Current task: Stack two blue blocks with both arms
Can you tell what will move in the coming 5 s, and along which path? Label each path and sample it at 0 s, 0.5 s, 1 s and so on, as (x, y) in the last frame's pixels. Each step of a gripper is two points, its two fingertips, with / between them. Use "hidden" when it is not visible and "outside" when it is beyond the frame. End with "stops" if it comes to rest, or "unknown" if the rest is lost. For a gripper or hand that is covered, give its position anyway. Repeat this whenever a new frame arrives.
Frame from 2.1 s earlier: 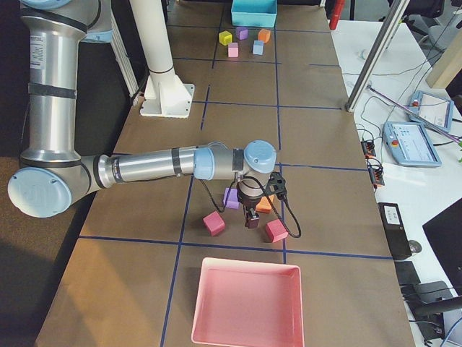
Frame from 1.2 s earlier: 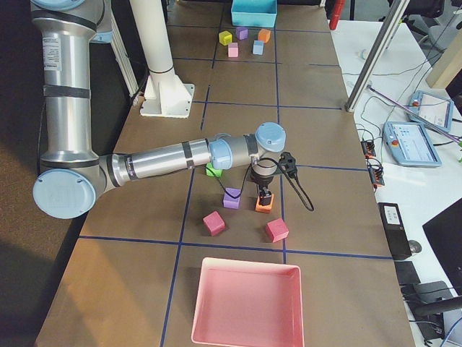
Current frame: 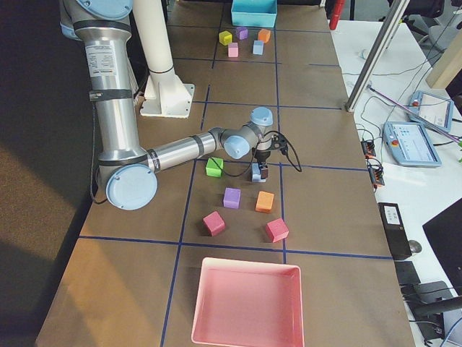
light blue block: (258, 173) (261, 165) (263, 157) (264, 128) (264, 98) stops
left gripper: (263, 179)/(261, 171) (263, 171)/(262, 162) (263, 163)/(263, 154) (262, 134)/(263, 126) (261, 102)/(263, 96) (261, 100)/(262, 94) (264, 99)/(265, 94) (281, 104)/(281, 99) (282, 162)/(281, 157) (281, 215)/(278, 210) (263, 235)/(260, 230)

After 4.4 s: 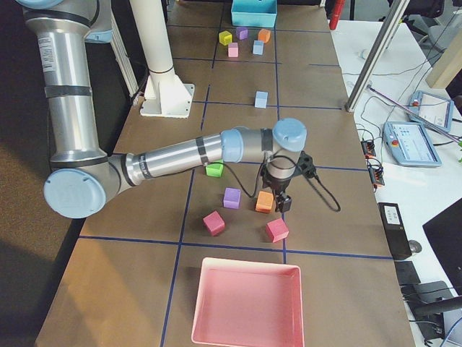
light blue block: (258, 48) (258, 48) (258, 48) (258, 48) (258, 48) (258, 48) (263, 56) (265, 65) (263, 76) (262, 87) (262, 89)
left gripper: (284, 213)/(280, 207) (265, 232)/(262, 227) (247, 252)/(244, 247) (243, 257)/(240, 251) stops
right gripper: outside outside (261, 37)/(261, 33) (260, 41)/(260, 36) (259, 46)/(259, 40) (258, 51)/(258, 45) (263, 59)/(263, 53) (266, 69)/(266, 62) (264, 80)/(264, 73) (262, 91)/(262, 84) (262, 91)/(262, 84)

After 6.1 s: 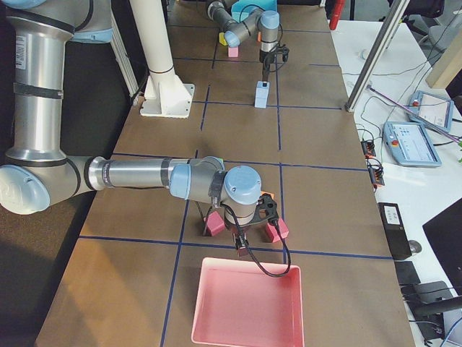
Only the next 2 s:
right gripper: (264, 85)/(265, 80) (270, 50)/(271, 45) (274, 27)/(275, 22) outside outside

